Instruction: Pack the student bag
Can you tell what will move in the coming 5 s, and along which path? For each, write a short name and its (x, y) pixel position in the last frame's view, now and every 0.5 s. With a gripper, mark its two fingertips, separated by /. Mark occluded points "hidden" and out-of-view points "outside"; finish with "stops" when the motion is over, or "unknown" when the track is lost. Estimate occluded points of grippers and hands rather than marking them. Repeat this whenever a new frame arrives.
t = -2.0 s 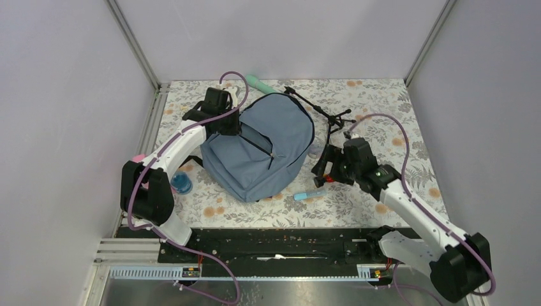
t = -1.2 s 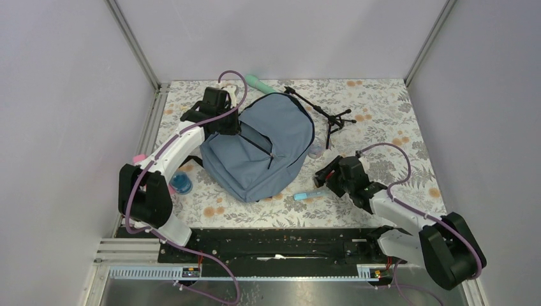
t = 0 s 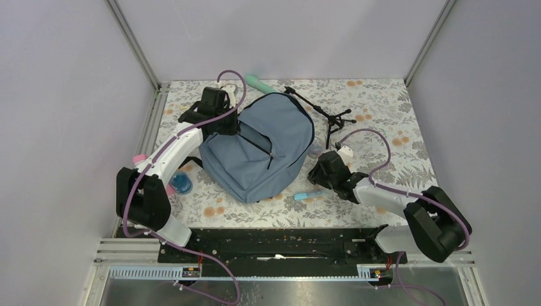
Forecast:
small red and black item: hidden hidden hidden (258, 130) (254, 139) (251, 145) (249, 149) hidden hidden hidden hidden
robot's right gripper: (310, 173)/(319, 177) (303, 168)/(311, 168) (279, 149)/(286, 146) (252, 139)/(258, 133) (251, 145)/(256, 139) (249, 154)/(254, 148) (248, 153)/(258, 143) (267, 149)/(281, 143) (307, 193)/(322, 199) (306, 193)/(321, 202) (300, 185)/(316, 191)

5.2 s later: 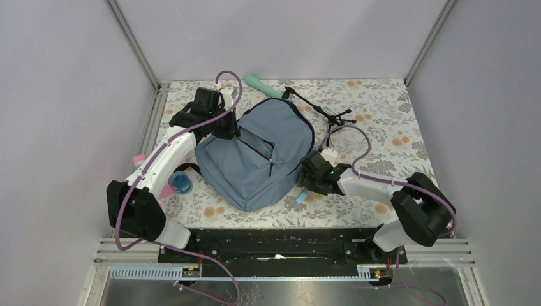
light blue highlighter: (308, 190) (309, 191) (310, 186) (291, 148) (261, 129) (255, 139) (251, 149) hidden hidden hidden hidden
robot's right gripper: (300, 184)/(315, 188) (307, 187)/(313, 188) (308, 181)/(313, 182) (292, 147)/(297, 146) (258, 127)/(262, 125) (250, 138)/(254, 136) (247, 152)/(251, 150) (245, 154)/(255, 147) (257, 149)/(269, 140) (310, 143)/(329, 143) (315, 150)/(333, 153)

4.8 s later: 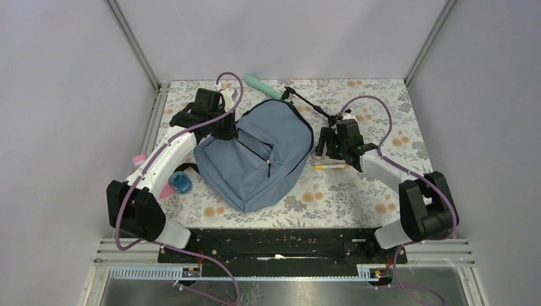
small translucent round container: (317, 150) (317, 150) (319, 150) (321, 149) (324, 147) (304, 145) (267, 140) (247, 138) hidden hidden hidden
robot's right gripper: (317, 150)/(335, 152) (310, 145)/(329, 147) (314, 146)/(330, 149) (317, 151)/(332, 154) (319, 152)/(332, 153) (305, 142)/(319, 140) (255, 145)/(267, 138) (243, 143)/(255, 137) (242, 151)/(252, 145) (243, 158)/(258, 150) (251, 153)/(259, 148)

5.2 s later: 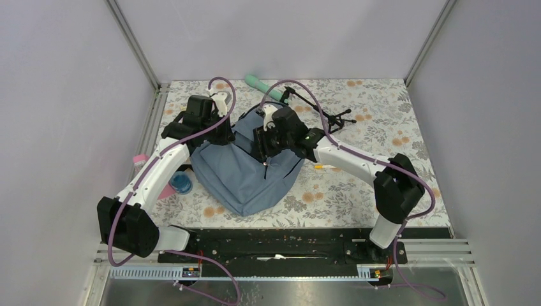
robot's right gripper: (251, 155)/(259, 151) (259, 158)/(271, 153) (323, 158)/(340, 163) (329, 163)/(344, 172) (326, 156)/(339, 164) (322, 158)/(335, 162) (324, 166)/(330, 168) (320, 175)/(325, 176) (319, 173)/(325, 175) (323, 172)/(325, 173) (330, 183)/(331, 183)

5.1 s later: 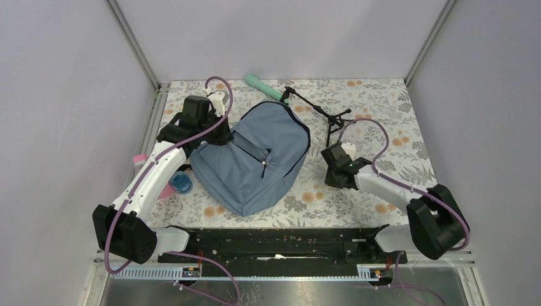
white marker with yellow end: hidden (314, 159) (279, 153) (259, 153) (248, 147) (247, 150) (246, 153) (245, 155) (245, 155) (245, 155) hidden
robot's right gripper: (330, 183)/(331, 183) (316, 173)/(318, 172) (285, 163)/(286, 163) (270, 163)/(271, 162) (255, 154)/(256, 153) (249, 165)/(251, 164) (245, 160)/(254, 153) (260, 155)/(272, 147) (288, 160)/(307, 154) (282, 151)/(298, 145) (263, 152)/(270, 147)

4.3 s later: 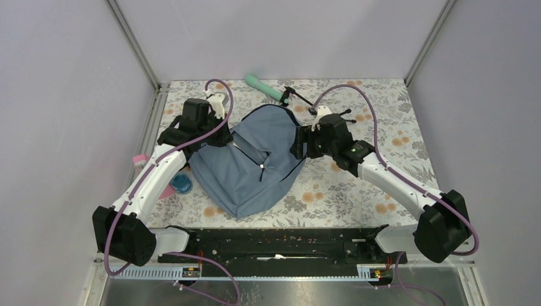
round blue jar: (181, 183) (181, 183) (181, 183) (181, 183) (181, 183) (181, 183) (181, 183) (184, 183) (181, 178) (208, 171) (238, 164)
robot's left gripper: (232, 138)/(232, 138) (232, 138)/(232, 138) (214, 138)/(233, 139) (174, 174)/(197, 160) (164, 192)/(183, 173) (171, 188)/(188, 170) (170, 185)/(185, 170) (174, 183)/(185, 172) (169, 178)/(182, 168) (188, 149)/(202, 145) (235, 152)/(244, 153)
robot's right gripper: (290, 150)/(307, 147) (260, 152)/(273, 143) (266, 149)/(266, 149) (265, 148)/(265, 148) (265, 148)/(265, 148) (264, 148)/(264, 148) (263, 148)/(263, 148) (261, 148)/(264, 146) (258, 149)/(272, 140) (264, 158)/(275, 145) (257, 173)/(260, 152)

